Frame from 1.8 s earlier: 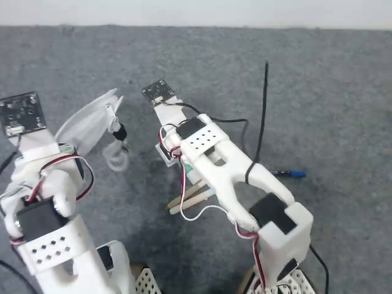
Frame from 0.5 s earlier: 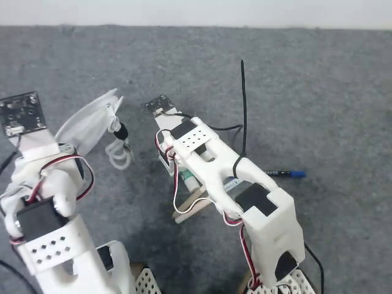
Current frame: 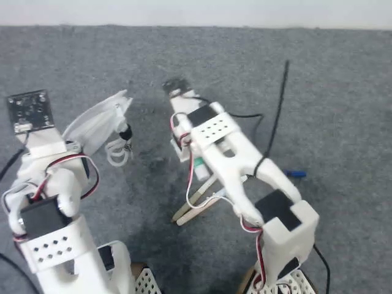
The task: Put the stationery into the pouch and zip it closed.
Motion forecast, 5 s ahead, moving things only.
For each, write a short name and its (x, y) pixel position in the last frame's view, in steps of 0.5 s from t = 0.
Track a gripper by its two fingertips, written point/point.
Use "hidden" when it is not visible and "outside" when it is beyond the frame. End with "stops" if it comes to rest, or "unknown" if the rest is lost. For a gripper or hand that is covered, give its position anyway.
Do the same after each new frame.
translucent white zipper pouch: (96, 126) (119, 127) (131, 130) (136, 132) stops
green and white glue stick: (198, 164) (221, 143) hidden (218, 118) (214, 120) (202, 121) (187, 118) (172, 116) (161, 112) (149, 108) (138, 110)
left gripper: (70, 149)/(66, 145) (91, 147)/(88, 143) (99, 148)/(97, 144) (103, 148)/(100, 144) stops
right gripper: (189, 160)/(202, 156) (213, 140)/(225, 135) (215, 132)/(228, 127) (213, 125)/(227, 120) (205, 124)/(221, 117) (191, 124)/(209, 115) (175, 121)/(195, 111) (159, 118)/(180, 106) (147, 112)/(171, 100) (136, 107)/(159, 96) (126, 110)/(146, 99)

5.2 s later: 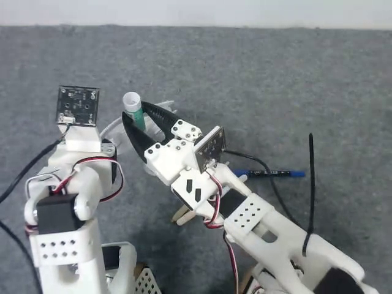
green and white glue stick: (135, 112) (129, 129) (124, 142) (122, 143) stops
right gripper: (123, 113)/(141, 102) (127, 120)/(143, 105) (130, 125)/(145, 108) (132, 127)/(146, 110) (142, 135)/(156, 118) (162, 134)/(177, 119) (174, 128)/(190, 114) (194, 119)/(211, 112) (215, 117)/(232, 114) (226, 139)/(244, 136) (216, 158)/(235, 156)

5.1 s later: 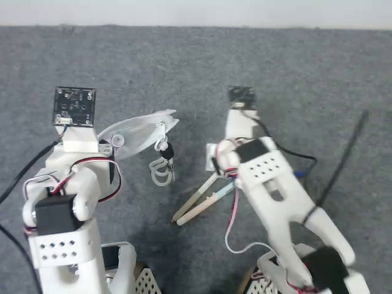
beige pen: (200, 192) (200, 192) (200, 192) (205, 187) (205, 183) (206, 180) (209, 179) (212, 176) (212, 176) (204, 168) (199, 144)
pastel pink and blue pen: (212, 200) (212, 200) (212, 200) (225, 202) stops
right gripper: (214, 161)/(232, 159) (203, 173)/(221, 171) (200, 175)/(216, 173) (204, 170)/(211, 170) (204, 165)/(212, 165) (205, 160)/(213, 160) (207, 154)/(216, 155) (209, 147)/(220, 146) (211, 144)/(222, 144) (204, 135)/(215, 135) (202, 114)/(216, 113)

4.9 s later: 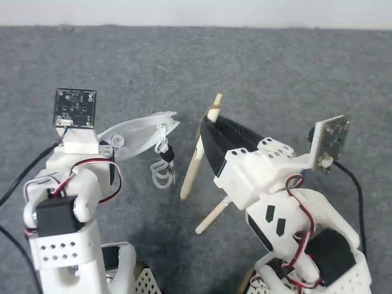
beige pen: (201, 147) (189, 130) (181, 121) (175, 110) (178, 102) (165, 108) (148, 118) (137, 127) (134, 133) (132, 139) (130, 142)
right gripper: (205, 116)/(218, 116) (192, 105)/(207, 101) (184, 101)/(201, 95) (177, 95)/(195, 89) (181, 92)/(201, 87) (166, 100)/(183, 95) (146, 109)/(159, 106) (133, 119)/(144, 114) (130, 129)/(142, 117) (127, 139)/(140, 121) (133, 148)/(147, 126)

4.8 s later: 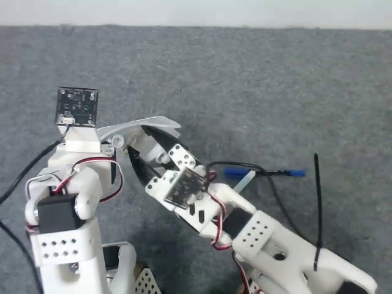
right gripper: (128, 146)/(141, 126) (140, 150)/(154, 128) (162, 146)/(178, 126) (188, 148)/(206, 132) (204, 158)/(224, 145) (216, 172)/(237, 163) (225, 181)/(247, 176) (230, 184)/(250, 181) (231, 184)/(244, 182) (229, 180)/(238, 180) (228, 173)/(236, 173)

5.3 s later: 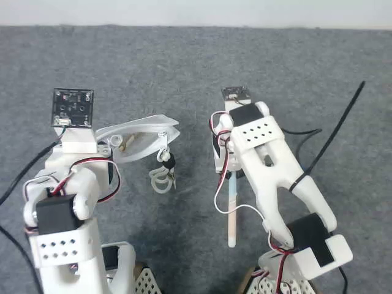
beige pen: (127, 143) (127, 143) (127, 143) (127, 143) (127, 143) (127, 143) (127, 143) (127, 143) (127, 143) (124, 144) (120, 144)
pastel pink and blue pen: (232, 200) (232, 194) (232, 188) (231, 176) (219, 154) (205, 134) (184, 120) (168, 110) (143, 139) (135, 153) (130, 149)
right gripper: (228, 169)/(237, 169) (229, 164)/(238, 164) (230, 159)/(239, 159) (229, 149)/(240, 149) (218, 130)/(231, 130) (206, 115)/(220, 113) (189, 105)/(205, 102) (173, 99)/(189, 96) (142, 147)/(153, 137) (135, 166)/(141, 155) (139, 169)/(149, 146)

